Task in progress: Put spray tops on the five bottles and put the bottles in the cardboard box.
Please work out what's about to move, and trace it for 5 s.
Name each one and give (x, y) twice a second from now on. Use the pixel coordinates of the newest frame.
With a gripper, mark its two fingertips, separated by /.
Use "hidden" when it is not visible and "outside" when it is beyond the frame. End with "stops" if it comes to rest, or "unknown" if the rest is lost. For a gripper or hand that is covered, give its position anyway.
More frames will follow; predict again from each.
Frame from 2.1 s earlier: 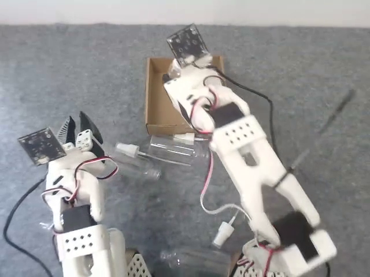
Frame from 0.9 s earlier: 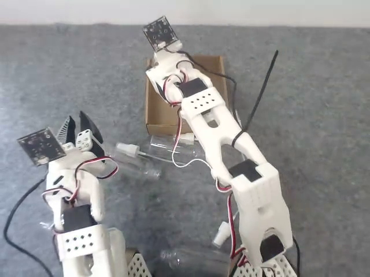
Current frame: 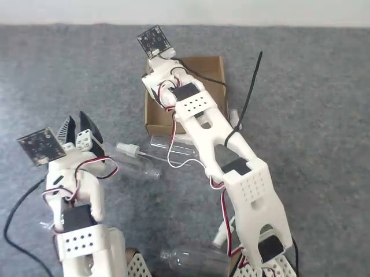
right gripper: (146, 73)/(171, 63) (142, 70)/(171, 60) (149, 61)/(175, 57) (148, 58)/(175, 55) (148, 57)/(175, 56) (153, 66)/(179, 60) (158, 76)/(183, 65) (158, 78)/(184, 68) (162, 85)/(187, 75) (170, 96)/(195, 85) (170, 119)/(197, 107)

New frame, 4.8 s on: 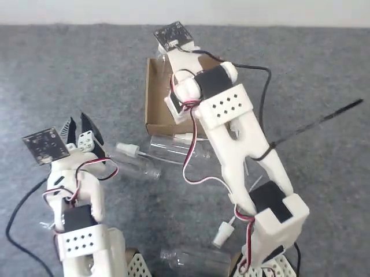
left gripper: (71, 117)/(82, 112) (65, 118)/(76, 113) (64, 119)/(75, 114) (61, 120)/(72, 115) (47, 121)/(57, 115) (42, 122)/(52, 115) stops
right gripper: (172, 110)/(198, 99) (168, 134)/(194, 120) (183, 165)/(207, 148) (188, 220)/(206, 197) (188, 262)/(197, 233) (184, 272)/(192, 242) (185, 269)/(193, 240) (196, 235)/(211, 212) (197, 240)/(211, 214) (186, 263)/(193, 224) (182, 269)/(187, 229)

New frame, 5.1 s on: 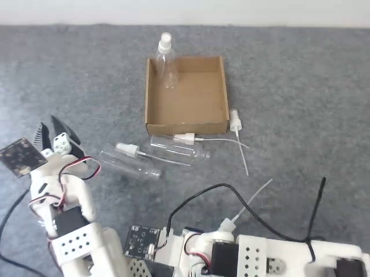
clear plastic bottle: hidden hidden hidden hidden hidden hidden (194, 204) hidden hidden (195, 207) (206, 212)
right gripper: (182, 270)/(186, 230) (184, 258)/(192, 225) (186, 245)/(198, 220) (186, 233)/(199, 213) (180, 223)/(195, 203) (174, 212)/(190, 193) (170, 204)/(186, 185) (167, 199)/(182, 181) (165, 196)/(180, 179) (170, 200)/(186, 182) (180, 206)/(197, 188)

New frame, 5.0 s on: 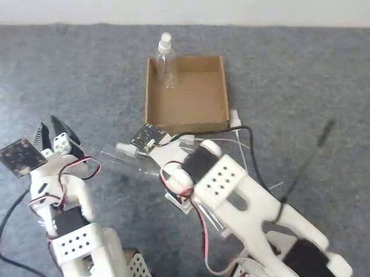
clear plastic bottle: (206, 212) (215, 192) (221, 172) (222, 170) (230, 154) (273, 138) (300, 138) (318, 140) (327, 141) stops
left gripper: (41, 122)/(51, 115) (41, 122)/(51, 115) (41, 122)/(51, 115) (41, 122)/(51, 115) (45, 120)/(55, 114) (68, 118)/(78, 112) (118, 120)/(130, 121) (166, 145)/(178, 151) (204, 180)/(214, 192) (220, 204)/(231, 221) (222, 214)/(235, 231)
right gripper: (180, 206)/(197, 188) (194, 186)/(216, 168) (200, 170)/(228, 155) (202, 172)/(231, 158) (210, 151)/(239, 137) (256, 129)/(288, 126) (286, 124)/(317, 129) (307, 124)/(336, 134) (316, 124)/(345, 136) stops

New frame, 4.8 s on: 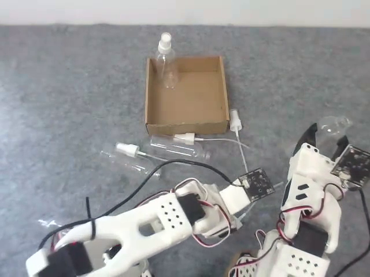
white spray top with tube: (245, 215) (245, 215) hidden hidden hidden hidden hidden (234, 149) (173, 108) (112, 96) (82, 99)
left gripper: (223, 212)/(235, 230) (222, 218)/(235, 232) (224, 222)/(235, 234) (223, 217)/(233, 228) (223, 212)/(231, 222) (219, 197)/(228, 206) (215, 181)/(224, 191) (212, 166)/(221, 175) (162, 137)/(177, 141) (122, 125)/(136, 120) (97, 127)/(108, 118)

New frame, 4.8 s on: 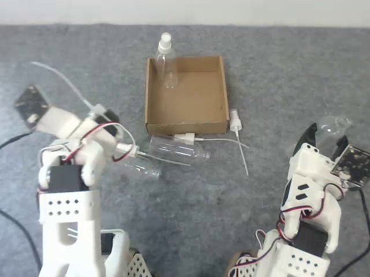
clear plastic bottle: (328, 140) (326, 140) (325, 141) (323, 141) (323, 141) (323, 141) (323, 141) (322, 141) (319, 140) (315, 138) (315, 138)
white spray top with tube: (82, 99) hidden hidden hidden hidden hidden (58, 160) (58, 160) (58, 160) (58, 160) (56, 163)
left gripper: (103, 121)/(114, 112) (88, 137)/(99, 127) (73, 153)/(83, 143) (58, 168)/(67, 158) (55, 167)/(67, 157) (52, 166)/(67, 156) (49, 164)/(67, 155) (53, 150)/(61, 167) (63, 154)/(66, 175) (72, 161)/(76, 183) (75, 165)/(78, 184)
right gripper: (316, 123)/(346, 136) (315, 123)/(344, 136) (313, 124)/(342, 136) (312, 124)/(341, 136) (312, 124)/(341, 136) (312, 124)/(341, 136) (312, 124)/(341, 136) (310, 124)/(339, 136) (307, 124)/(336, 134) (304, 123)/(333, 133) (304, 123)/(333, 133)

